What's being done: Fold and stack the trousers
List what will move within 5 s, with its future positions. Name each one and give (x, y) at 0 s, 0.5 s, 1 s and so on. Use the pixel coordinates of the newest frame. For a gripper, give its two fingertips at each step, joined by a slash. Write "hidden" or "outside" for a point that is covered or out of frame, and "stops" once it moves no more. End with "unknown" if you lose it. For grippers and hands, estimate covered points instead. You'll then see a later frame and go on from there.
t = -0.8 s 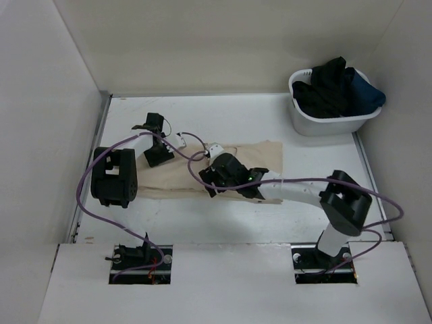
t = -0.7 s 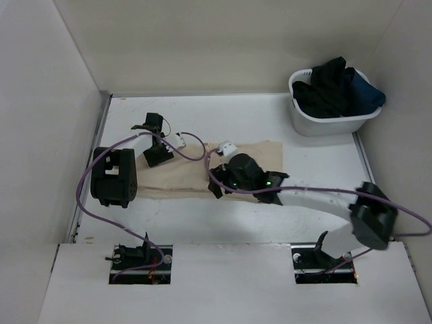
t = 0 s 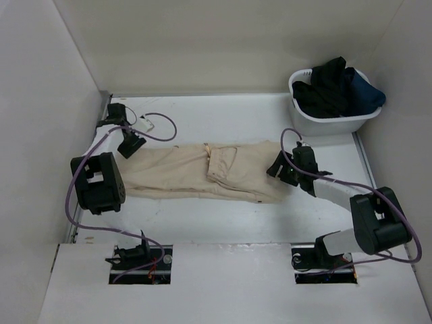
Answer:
beige trousers: (205, 171) (211, 168) (235, 162) (237, 164) (237, 162) (238, 161) (236, 164) (234, 169) stops
robot's left gripper: (119, 145)/(129, 155) (123, 156)/(129, 160) (150, 144)/(158, 151) (159, 145)/(168, 152) (156, 141)/(165, 148) (190, 133)/(198, 144) (195, 172)/(201, 181) (186, 174)/(193, 183) (138, 130)/(151, 135) (108, 146)/(123, 145) (110, 144)/(124, 144)
robot's right gripper: (267, 171)/(281, 177) (273, 172)/(273, 172) (298, 135)/(298, 135) (227, 143)/(227, 143) (182, 160)/(197, 151) (265, 148)/(280, 153) (268, 175)/(271, 176) (263, 175)/(279, 185) (319, 140)/(339, 153) (329, 144)/(350, 157) (331, 144)/(352, 157)

